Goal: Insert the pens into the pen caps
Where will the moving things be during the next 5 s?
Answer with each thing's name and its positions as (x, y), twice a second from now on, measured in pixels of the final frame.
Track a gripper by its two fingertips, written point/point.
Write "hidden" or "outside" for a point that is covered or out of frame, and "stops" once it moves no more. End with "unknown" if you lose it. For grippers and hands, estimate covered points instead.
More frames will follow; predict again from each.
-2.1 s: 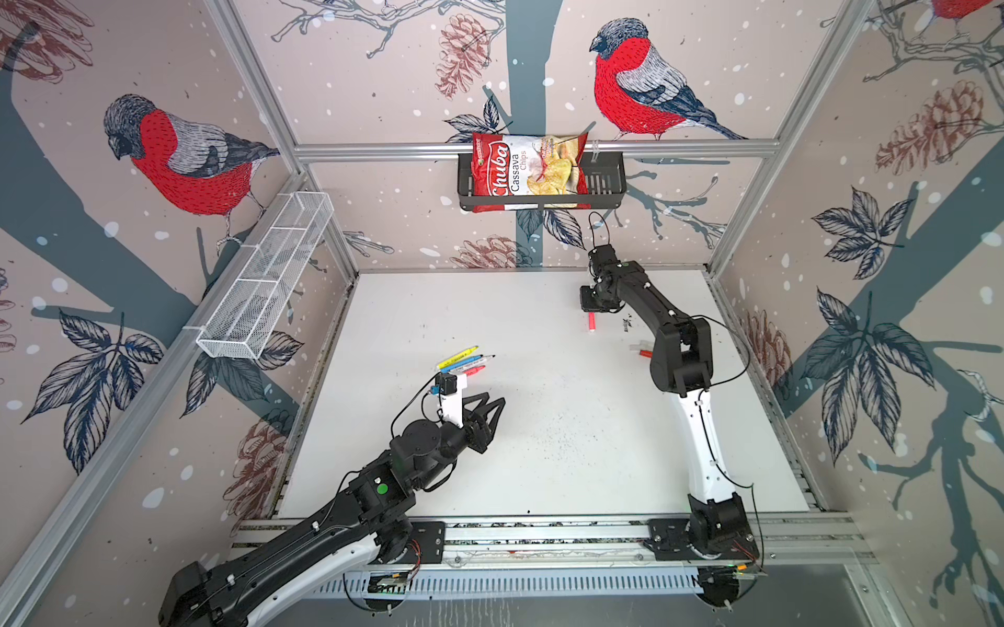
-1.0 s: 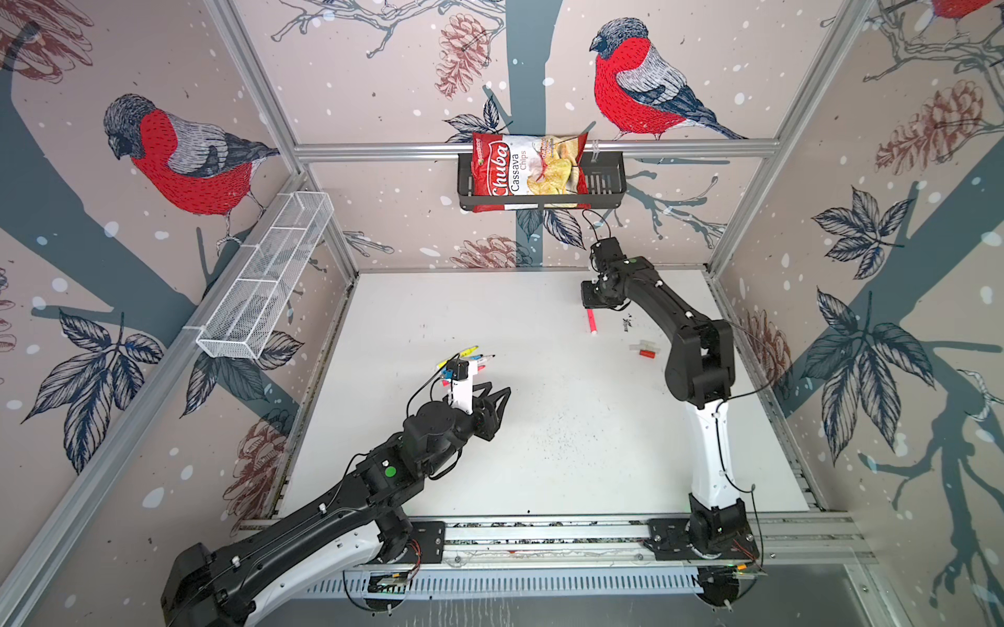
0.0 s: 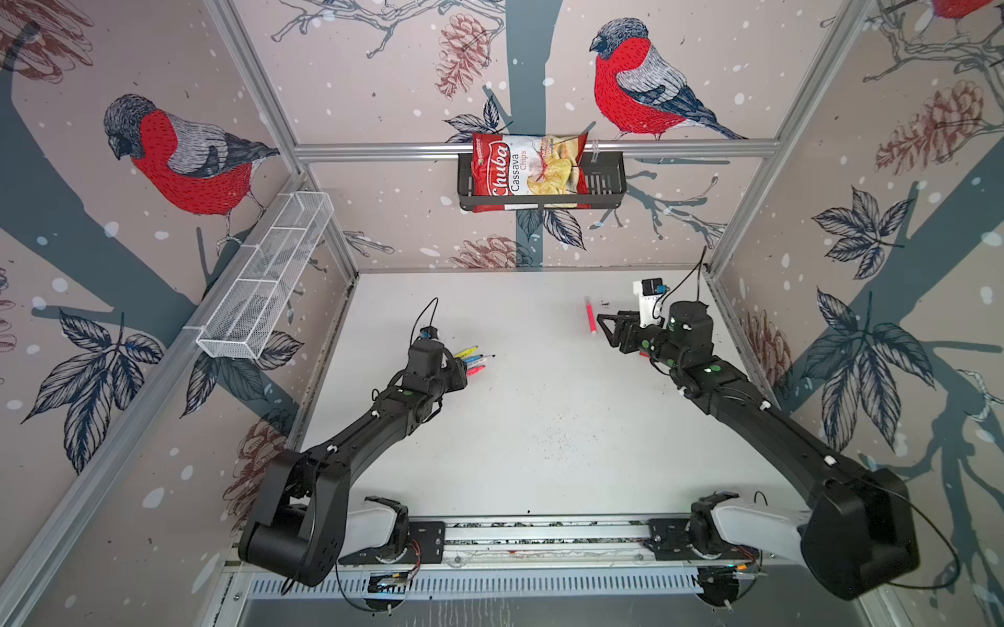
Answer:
pink pen: (467, 375) (467, 375) (467, 375) (467, 375) (472, 376) (478, 378) (485, 380) (499, 385) (502, 374) (505, 371) (510, 378)
robot's left gripper: (449, 369)/(466, 365) (447, 370)/(464, 366) (447, 371)/(464, 367) (449, 374)/(466, 371) (459, 380)/(475, 377) (467, 386)/(482, 386) (478, 387)/(484, 388) (497, 396)/(502, 397) (501, 366)/(506, 368) (501, 377)/(506, 379) (507, 383)/(511, 385)
robot's right gripper: (599, 317)/(618, 314) (601, 333)/(621, 327) (601, 341)/(620, 334) (601, 343)/(620, 336) (602, 346)/(621, 338) (604, 347)/(623, 340) (607, 344)/(625, 337) (606, 345)/(625, 338) (583, 358)/(599, 352) (549, 367)/(561, 359) (519, 369)/(528, 362)

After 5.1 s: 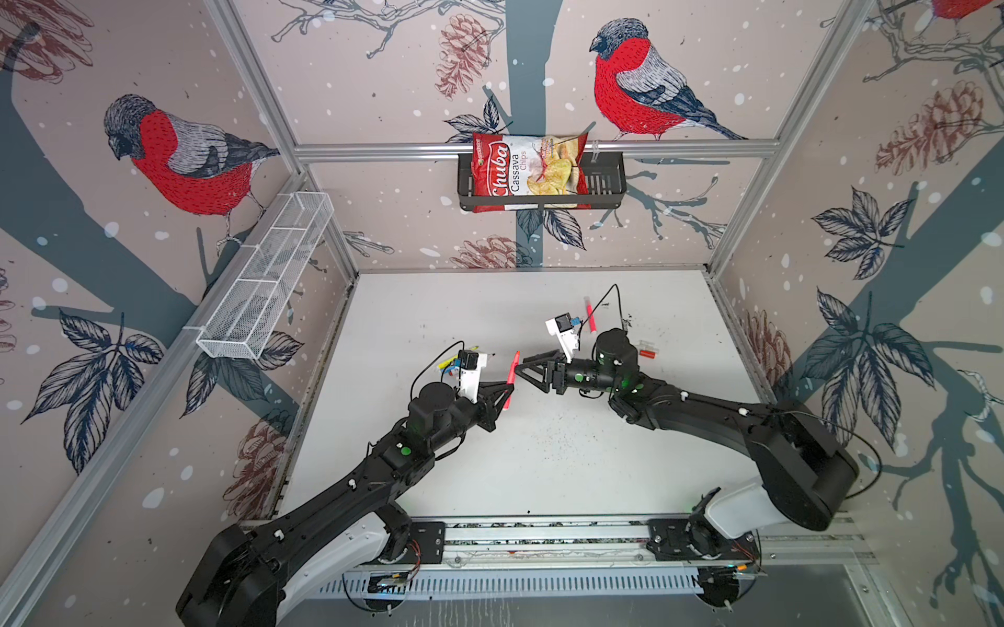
robot's right gripper: (515, 369)/(523, 362) (512, 372)/(513, 371) (513, 368)/(515, 366) (514, 369)/(517, 366) (544, 350)/(558, 347) (616, 333)/(634, 343) (639, 333)/(658, 345) (638, 329)/(657, 340) (626, 333)/(646, 343) (626, 332)/(645, 341) (619, 340)/(638, 348)

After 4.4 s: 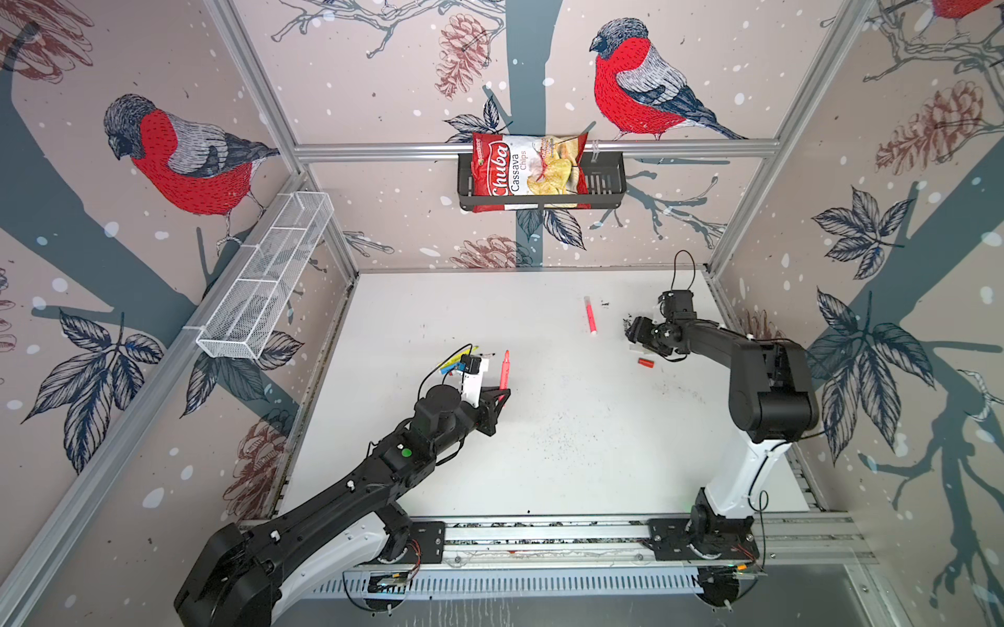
clear pen cap: (634, 346) hidden hidden (624, 348) hidden hidden hidden hidden hidden hidden (577, 326)
robot's right gripper: (626, 333)/(645, 342) (621, 338)/(641, 346) (607, 345)/(626, 353) (608, 328)/(626, 336) (606, 334)/(625, 341) (607, 347)/(627, 352) (611, 347)/(630, 351) (613, 348)/(628, 349) (616, 349)/(626, 349) (616, 349)/(620, 349) (588, 327)/(591, 327)

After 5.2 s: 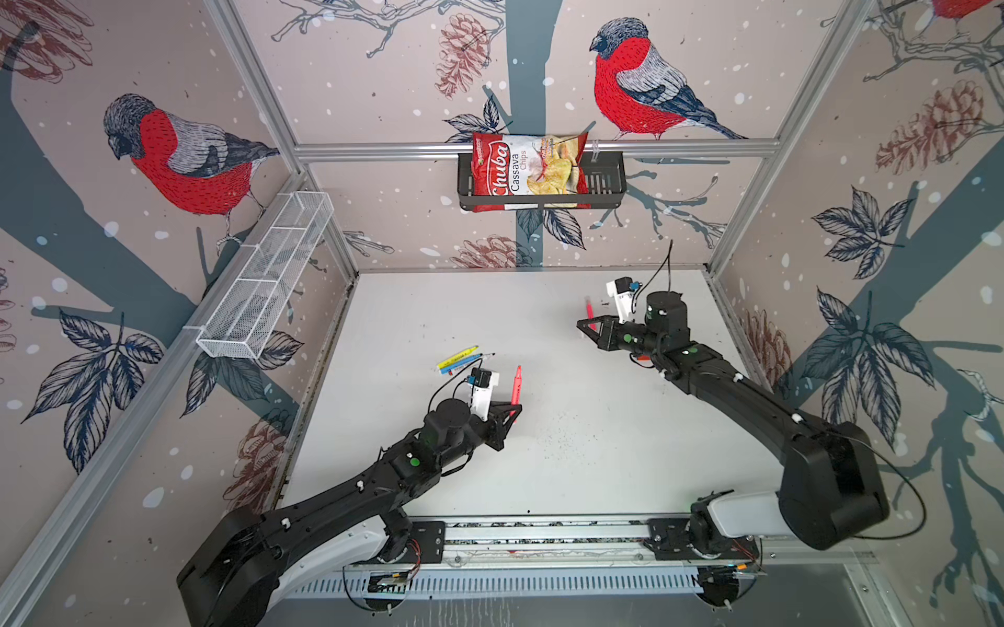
pink pen: (516, 390) (537, 389) (535, 387) (534, 386) (530, 390) (526, 399) (523, 406) (521, 407) (514, 409) (513, 412) (500, 383)
clear pen cap: (577, 326) (543, 340) (538, 345) (533, 350) (530, 361) (525, 371) (522, 379) (521, 381) (511, 382) (510, 386) (494, 363)
robot's left gripper: (516, 406)/(521, 408) (537, 403)/(541, 406) (537, 399)/(541, 401) (536, 397)/(540, 399) (532, 399)/(536, 402) (529, 405)/(533, 408) (526, 412)/(530, 415) (524, 413)/(528, 416) (519, 412)/(523, 414) (514, 414)/(518, 417) (504, 383)/(509, 385)
robot's right gripper: (578, 324)/(581, 324) (542, 337)/(543, 335) (534, 342)/(535, 340) (531, 346)/(532, 345) (528, 357)/(529, 355) (523, 368)/(524, 366) (520, 378)/(521, 376) (521, 380)/(521, 377) (509, 382)/(510, 378) (506, 385)/(508, 382) (519, 402)/(526, 386)

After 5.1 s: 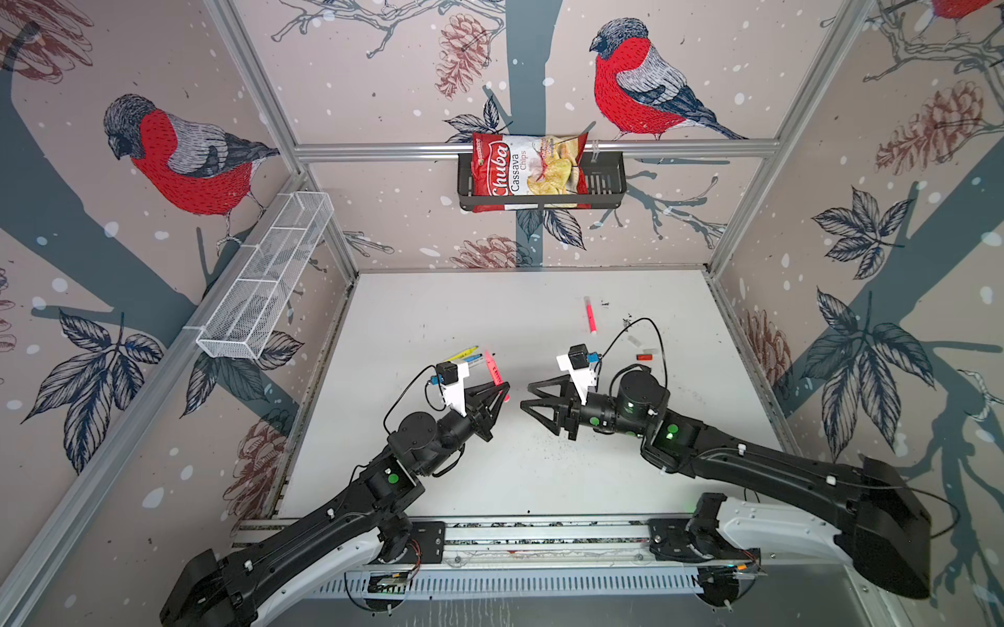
pink pen: (497, 376) (507, 380) (510, 380) (525, 369) (561, 344) (571, 326) (576, 320) (585, 317) (585, 317) (585, 317) hidden
clear pen cap: (489, 357) (499, 360) (504, 359) (521, 349) (561, 323) hidden hidden hidden hidden hidden hidden
robot's left gripper: (503, 382)/(507, 384) (512, 387)/(516, 389) (515, 389)/(520, 391) (515, 386)/(524, 390) (513, 387)/(528, 394) (509, 389)/(524, 396) (505, 390)/(521, 397) (504, 390)/(520, 396) (504, 388)/(520, 395) (503, 387)/(520, 394) (495, 382)/(514, 388)
robot's right gripper: (522, 404)/(529, 388) (508, 385)/(518, 372) (504, 382)/(508, 378) (514, 372)/(517, 369) (558, 344)/(563, 343) (565, 325)/(569, 325) (571, 321)/(575, 320) (579, 315)/(584, 315) (578, 311)/(589, 310) (572, 311)/(585, 309) (555, 317)/(569, 313)

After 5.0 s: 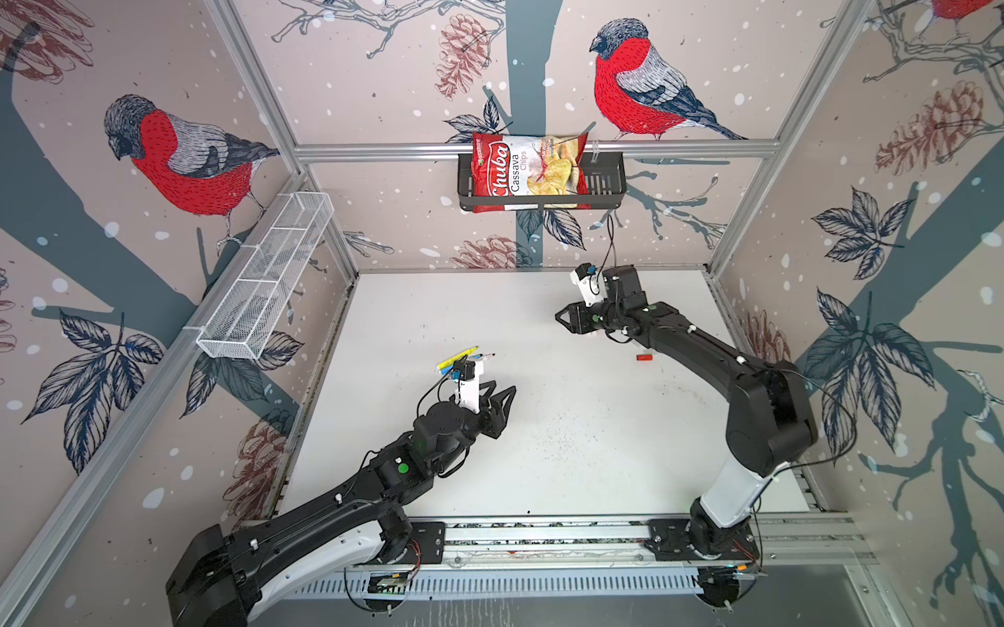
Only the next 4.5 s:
robot's left gripper: (495, 382)/(514, 388) (474, 373)/(493, 373) (466, 373)/(484, 371) (463, 367)/(482, 365) (458, 367)/(476, 363) (455, 368)/(472, 364) (456, 364)/(473, 360) (458, 364)/(475, 361) (462, 371)/(478, 368) (469, 378)/(485, 377)
robot's right gripper: (555, 317)/(569, 313) (556, 320)/(570, 312) (596, 329)/(622, 325) (604, 347)/(630, 344) (602, 356)/(627, 352) (601, 363)/(625, 360) stops

